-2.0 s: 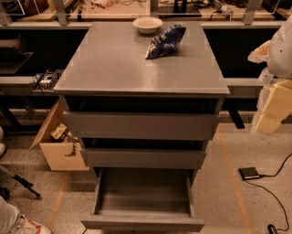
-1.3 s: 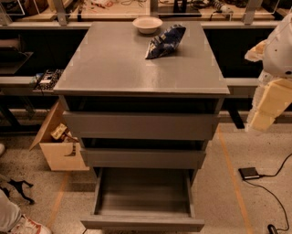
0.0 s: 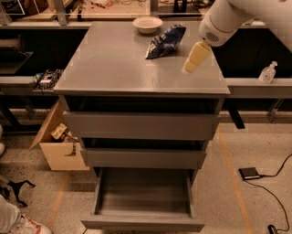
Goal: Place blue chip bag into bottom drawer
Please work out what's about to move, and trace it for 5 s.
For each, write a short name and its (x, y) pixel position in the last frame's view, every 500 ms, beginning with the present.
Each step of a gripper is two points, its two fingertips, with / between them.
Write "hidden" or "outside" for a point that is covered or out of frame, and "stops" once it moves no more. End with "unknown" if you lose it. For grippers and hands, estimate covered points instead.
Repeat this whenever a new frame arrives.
blue chip bag: (166, 42) (166, 42) (166, 42) (166, 42) (166, 42) (166, 42) (166, 42) (165, 43) (164, 42) (176, 42) (193, 34)
robot gripper: (185, 72)/(196, 27) (184, 72)/(195, 27) (179, 66)/(191, 25) (173, 57)/(185, 24) (167, 48)/(179, 22) (163, 42)/(174, 24) (156, 40)/(169, 26) (160, 40)/(168, 30) (167, 36)/(169, 32) (178, 33)/(180, 30) (194, 23)/(196, 21)

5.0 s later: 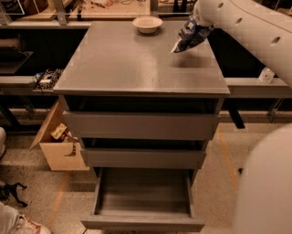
blue chip bag: (193, 34) (196, 38) (196, 39) (192, 46) (192, 66) (192, 83) (192, 82) (185, 104) (184, 127) (185, 146) (186, 147)
robot gripper: (194, 23)/(196, 21) (197, 26)/(199, 23) (197, 27)/(199, 24) (197, 31)/(200, 28) (197, 51)/(199, 47) (196, 68)/(199, 65) (196, 67)/(199, 64) (188, 87)/(191, 83) (183, 110)/(188, 106) (183, 131)/(187, 127) (183, 133)/(188, 128)

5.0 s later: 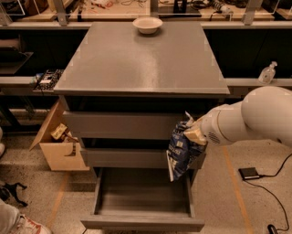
blue chip bag: (186, 147) (184, 161) (180, 173) (176, 181) (176, 183) (176, 187) (177, 191) (174, 197) (169, 202) (162, 203) (160, 203)
robot gripper: (183, 133)/(188, 128) (183, 148)/(187, 145) (181, 162)/(184, 159) (178, 172)/(182, 169) (177, 174)/(180, 171) (178, 178)/(181, 175) (180, 183)/(182, 180) (179, 190)/(181, 188) (174, 196)/(176, 193) (168, 197)/(170, 194) (166, 197)/(168, 194)

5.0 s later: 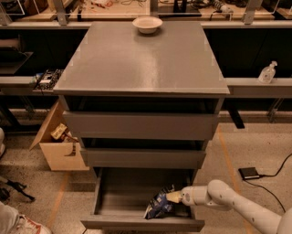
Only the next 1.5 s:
robot gripper: (166, 197)/(168, 194) (165, 198)/(167, 195) (162, 199)/(164, 193) (158, 200)/(162, 192)

